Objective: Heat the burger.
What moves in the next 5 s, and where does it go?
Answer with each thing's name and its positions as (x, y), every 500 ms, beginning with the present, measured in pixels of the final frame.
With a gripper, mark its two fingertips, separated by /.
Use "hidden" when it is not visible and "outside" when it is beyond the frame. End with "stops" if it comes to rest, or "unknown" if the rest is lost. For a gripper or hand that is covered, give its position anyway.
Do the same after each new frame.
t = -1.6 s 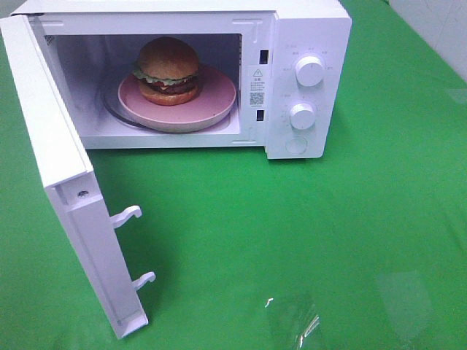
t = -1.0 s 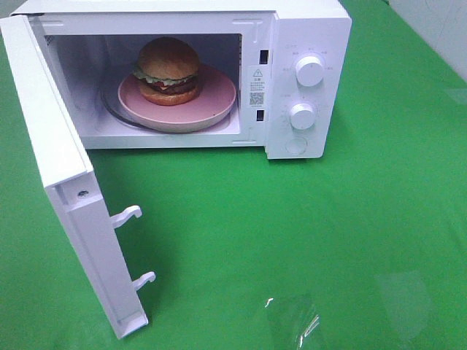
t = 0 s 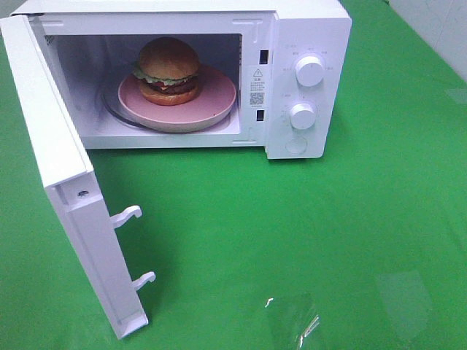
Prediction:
white microwave door: (67, 169) (67, 169) (67, 169) (67, 169) (67, 169) (67, 169) (67, 169) (67, 169) (67, 169) (101, 143) (151, 104)
left gripper: outside outside outside outside outside outside outside outside (35, 127)/(0, 117) (71, 115)/(25, 105) (129, 96)/(69, 88)

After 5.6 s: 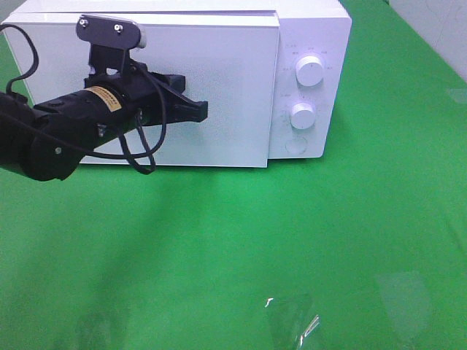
left gripper: (183, 82)/(128, 75) (219, 80)/(164, 72) (245, 99)/(189, 81) (273, 127)/(216, 95) (245, 162)/(189, 114) outside outside outside outside outside outside

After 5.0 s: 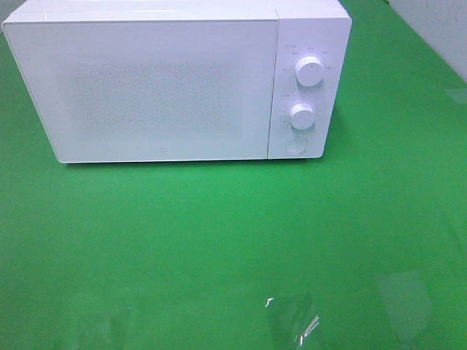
right gripper: outside outside outside outside outside outside outside outside (363, 113)/(436, 114) (329, 121)/(401, 120) (293, 124)/(359, 121)

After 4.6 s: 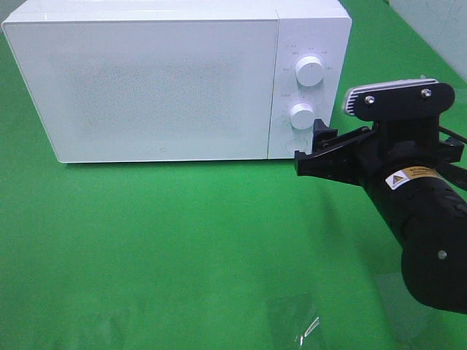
right gripper: (318, 123)/(390, 122) (287, 125)/(352, 121) (276, 116)/(337, 114) (273, 112)/(331, 110) (276, 114)/(329, 112) (284, 115)/(320, 114) (291, 112)/(313, 118) (297, 106)/(308, 125) (301, 104)/(303, 128) (301, 104)/(303, 128) (288, 102)/(293, 139)

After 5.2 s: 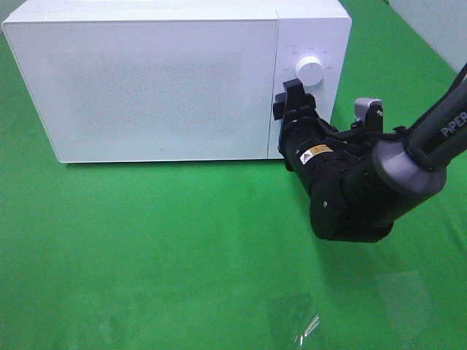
right gripper: (279, 101)/(287, 146) (259, 114)/(292, 147) (257, 135)/(296, 128) (339, 136)/(389, 100) (445, 218)/(466, 182) outside outside outside outside outside outside

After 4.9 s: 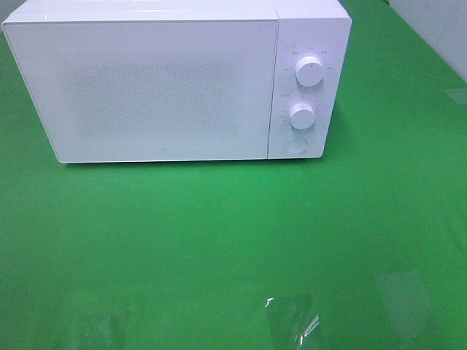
right gripper: outside outside outside outside (453, 107)/(461, 115) (393, 118)/(432, 122) (333, 130)/(402, 130) (315, 134)/(373, 144) (326, 142)/(351, 179) (322, 162)/(330, 198) (310, 159)/(315, 187)

